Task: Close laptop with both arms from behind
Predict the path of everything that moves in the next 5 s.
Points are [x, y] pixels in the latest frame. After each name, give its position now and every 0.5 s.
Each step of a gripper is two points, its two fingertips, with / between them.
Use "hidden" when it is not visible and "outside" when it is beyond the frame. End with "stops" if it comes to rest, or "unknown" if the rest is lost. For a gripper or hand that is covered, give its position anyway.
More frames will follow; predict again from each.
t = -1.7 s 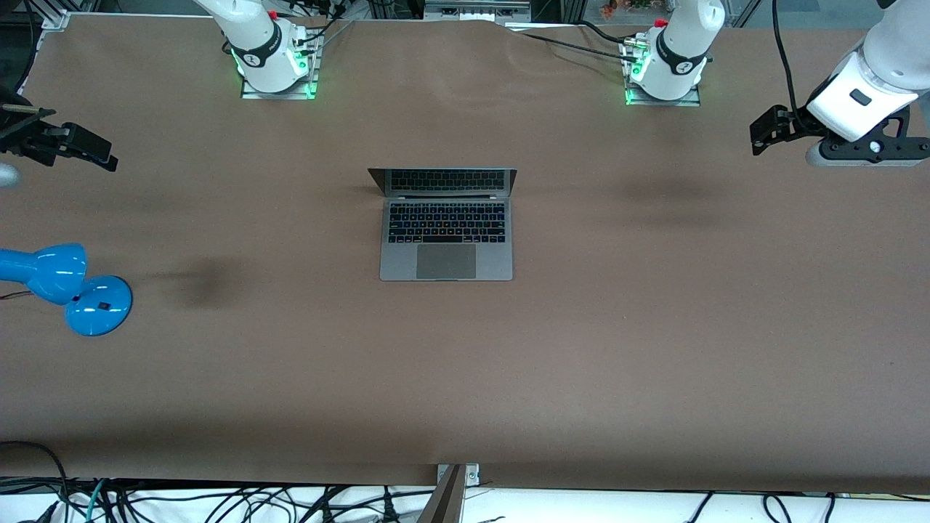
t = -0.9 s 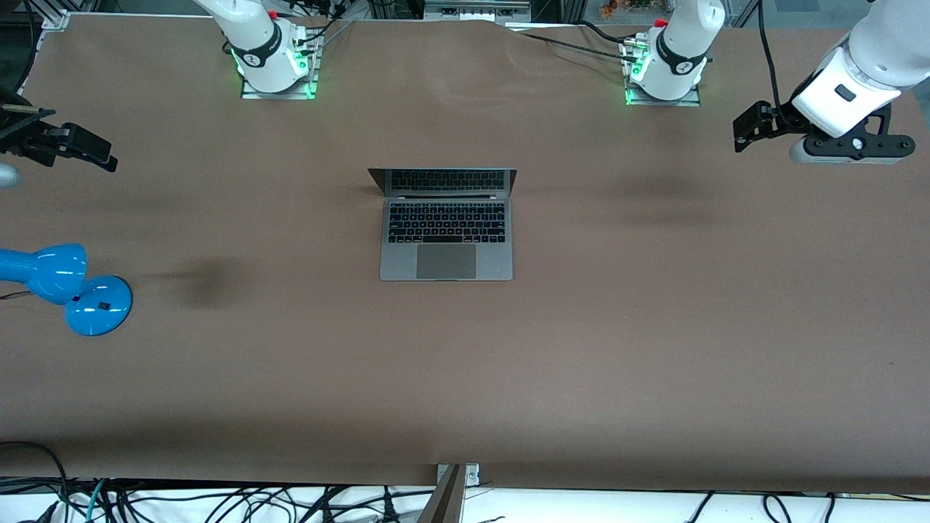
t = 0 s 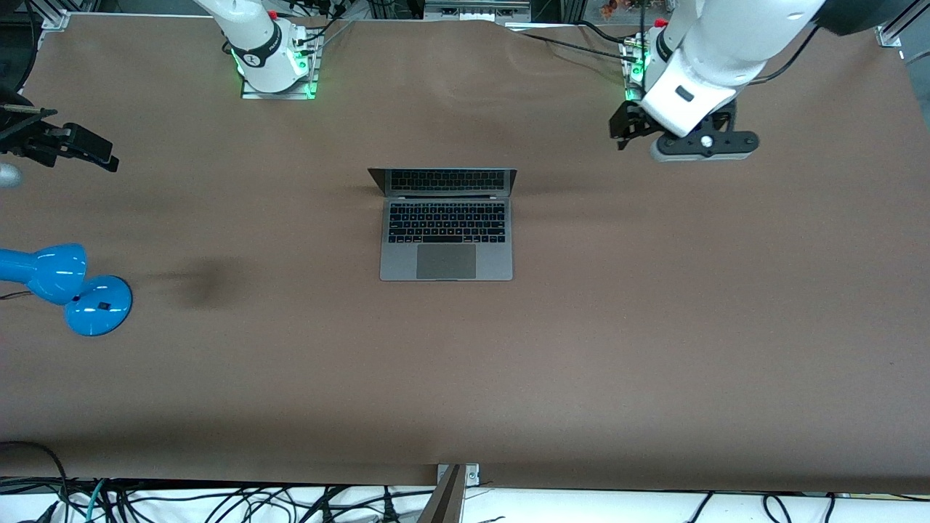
robot's left gripper: [622, 145]/[677, 143] [565, 154]/[616, 146] [519, 126]/[567, 113] [488, 109]/[535, 100] [492, 118]/[513, 114] [501, 122]/[502, 122] [498, 139]/[498, 139] [501, 165]/[501, 165] [503, 196]/[503, 196] [502, 215]/[502, 215] [504, 230]/[505, 230]
robot's right gripper: [57, 163]/[115, 167] [58, 163]/[115, 167] [95, 164]/[152, 164] [210, 158]/[256, 153] [322, 141]/[331, 140] [362, 140]/[362, 140] [377, 160]/[377, 160] [382, 177]/[382, 177] [381, 196]/[381, 196] [382, 213]/[382, 213] [383, 230]/[383, 229]

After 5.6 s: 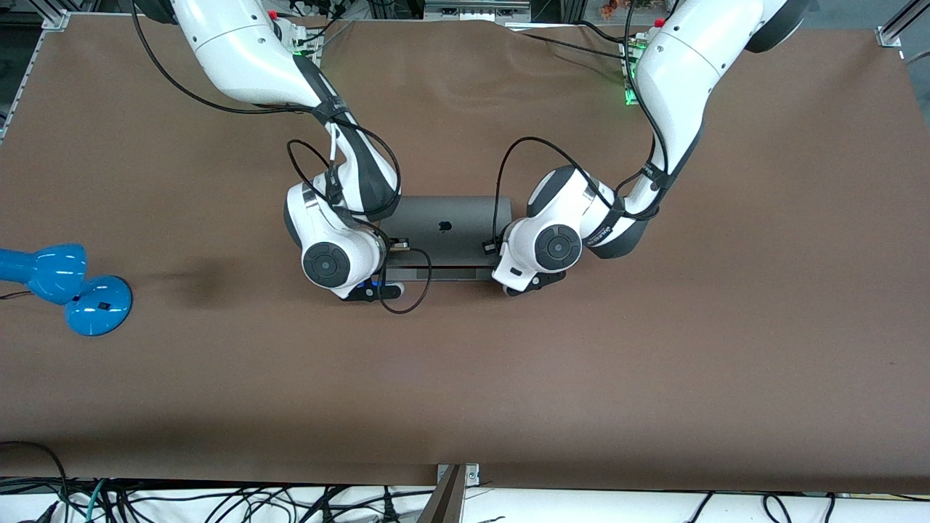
robot's left gripper: [502, 239]/[502, 238] [502, 248]/[502, 248] [502, 252]/[503, 252] [502, 254]/[503, 254] [494, 260]/[519, 252] [531, 233]/[575, 225] [601, 196]/[651, 189] [706, 175]/[759, 171] [747, 168]/[804, 167] [727, 155]/[785, 154] [727, 159]/[789, 160]
robot's right gripper: [387, 243]/[387, 243] [389, 250]/[389, 250] [389, 255]/[389, 255] [389, 256]/[389, 256] [378, 258]/[398, 256] [311, 260]/[353, 261] [212, 270]/[258, 273] [111, 244]/[168, 247] [59, 167]/[121, 171] [61, 166]/[121, 173] [68, 170]/[127, 176]

